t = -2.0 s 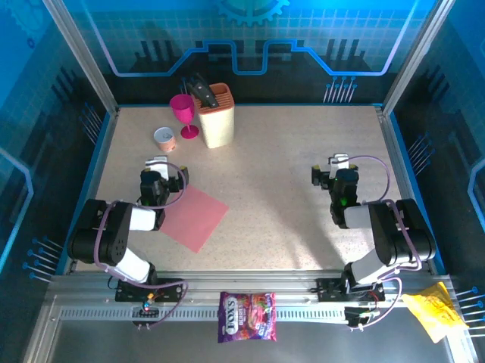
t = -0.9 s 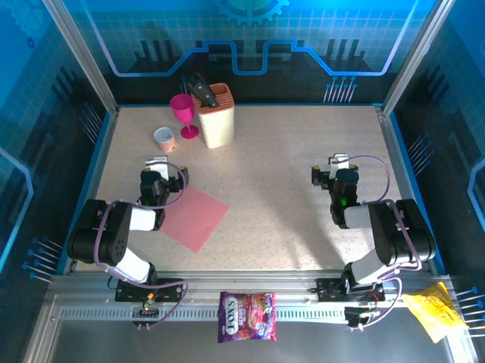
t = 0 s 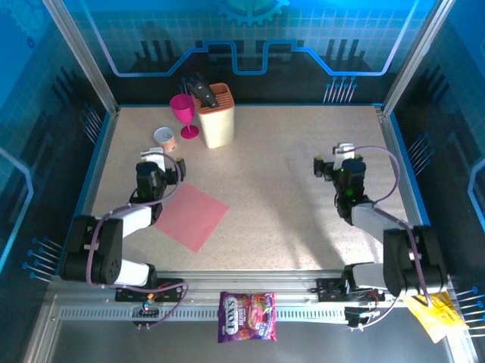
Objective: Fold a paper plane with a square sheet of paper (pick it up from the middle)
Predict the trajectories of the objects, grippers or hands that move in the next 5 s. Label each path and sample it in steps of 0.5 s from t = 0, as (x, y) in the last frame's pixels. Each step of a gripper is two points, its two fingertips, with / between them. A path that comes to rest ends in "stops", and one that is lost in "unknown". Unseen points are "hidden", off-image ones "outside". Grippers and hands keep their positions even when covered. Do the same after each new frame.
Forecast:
pink square paper sheet: (191, 216) (191, 216) (191, 216) (205, 214) (222, 212) stops
robot's left gripper: (151, 162)/(178, 160) (159, 164)/(184, 153) (175, 213)/(197, 197) (184, 212)/(207, 198) (219, 203)/(244, 201) (247, 202)/(272, 209) (211, 203)/(238, 197) (212, 210)/(237, 203) (213, 212)/(239, 206) stops
robot's right gripper: (321, 157)/(348, 156) (319, 151)/(344, 158) (283, 208)/(307, 206) (291, 215)/(317, 213) (298, 217)/(325, 216) (303, 216)/(330, 216) (304, 220)/(331, 220) (293, 219)/(319, 217) stops

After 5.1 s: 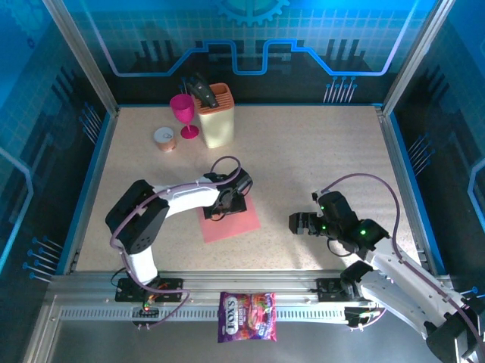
pink square paper sheet: (226, 212) (226, 212) (226, 212) (225, 211) (224, 211) (222, 211) (220, 211) (218, 212) (219, 211) (236, 213) (257, 216)
robot's left gripper: (213, 212)/(237, 207) (214, 201)/(239, 196) (214, 209)/(236, 204) (215, 211)/(234, 207) (212, 210)/(235, 206) (210, 214)/(235, 212) (208, 218)/(233, 216) (211, 218)/(230, 217) (215, 210)/(224, 210) (240, 196)/(249, 196) (249, 217)/(257, 216)
robot's right gripper: (293, 220)/(318, 219) (292, 220)/(317, 219) (293, 221)/(317, 220) (293, 220)/(318, 220) (294, 220)/(318, 220) (293, 221)/(318, 220) (294, 221)/(318, 221) (294, 221)/(319, 221) (294, 221)/(319, 221) (297, 217)/(323, 218) (302, 214)/(327, 218)

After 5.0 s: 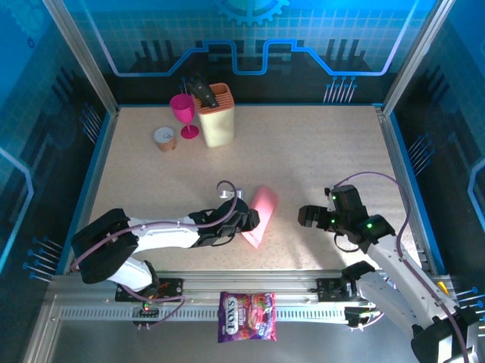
pink square paper sheet: (257, 216) (249, 215) (247, 215) (247, 215) (251, 219) (249, 218) (254, 215) (258, 214) (255, 212) stops
robot's left gripper: (248, 217)/(256, 216) (236, 220)/(247, 218) (228, 219)/(244, 217) (229, 215)/(246, 218) (233, 223)/(247, 226) (232, 226)/(243, 223) (243, 226)/(252, 223) (245, 225)/(257, 220) (237, 220)/(252, 217) stops
robot's right gripper: (302, 214)/(327, 218) (293, 216)/(316, 221) (284, 210)/(303, 217) (281, 212)/(300, 218) (281, 211)/(302, 217) (281, 211)/(302, 215) (282, 211)/(303, 215) (282, 210)/(302, 214) (279, 210)/(297, 214) (276, 207)/(286, 210) (272, 204)/(278, 206)

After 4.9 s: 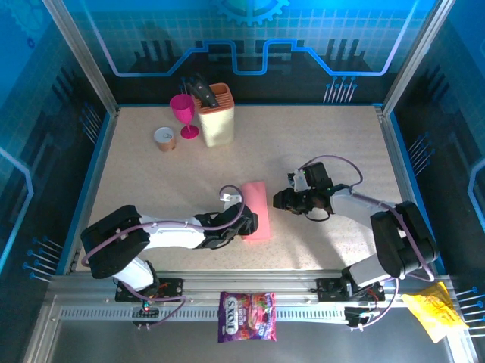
robot's left gripper: (237, 219)/(253, 219) (236, 220)/(252, 220) (235, 220)/(251, 219) (236, 219)/(252, 218) (236, 219)/(252, 218) (236, 217)/(254, 216) (229, 205)/(247, 203) (229, 212)/(247, 210) stops
robot's right gripper: (272, 204)/(279, 207) (271, 204)/(276, 206) (268, 206)/(272, 207) (265, 206)/(268, 207) (258, 210)/(260, 210) (257, 212)/(259, 213) (257, 213)/(259, 213) (257, 212)/(259, 213) (267, 196)/(270, 197) (278, 201)/(281, 202) (281, 202)/(284, 203)

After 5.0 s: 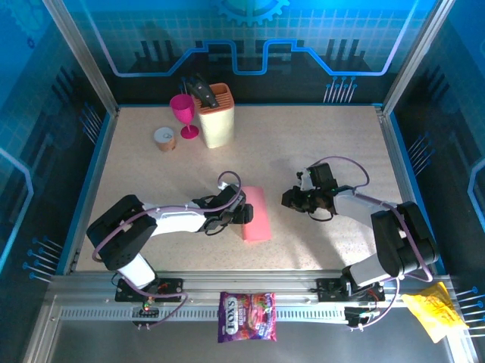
robot's left gripper: (230, 211)/(248, 212) (230, 211)/(248, 212) (230, 211)/(248, 213) (230, 211)/(248, 213) (230, 211)/(248, 213) (234, 205)/(254, 204) (249, 204)/(256, 203) (248, 211)/(251, 211) (245, 214)/(247, 214) (243, 198)/(245, 198) (241, 202)/(242, 202)
robot's right gripper: (282, 202)/(284, 203) (284, 202)/(286, 203) (296, 197)/(299, 199) (268, 205)/(271, 206) (261, 217)/(262, 217) stops

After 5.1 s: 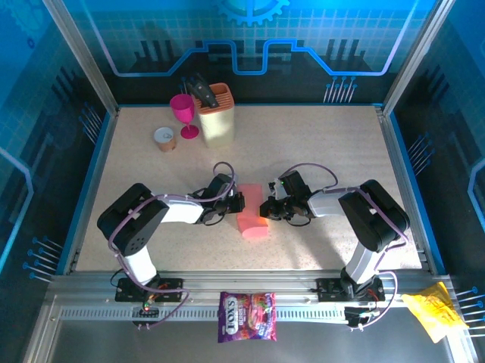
robot's left gripper: (242, 202)/(243, 201) (246, 187)/(247, 187) (244, 188)/(244, 188) (240, 194)/(240, 194) (239, 193)/(240, 192) (249, 218)/(250, 218) (246, 227)/(247, 227) (247, 225)/(248, 225) (244, 234)/(245, 234) (242, 199)/(244, 199) (243, 196)/(244, 196)

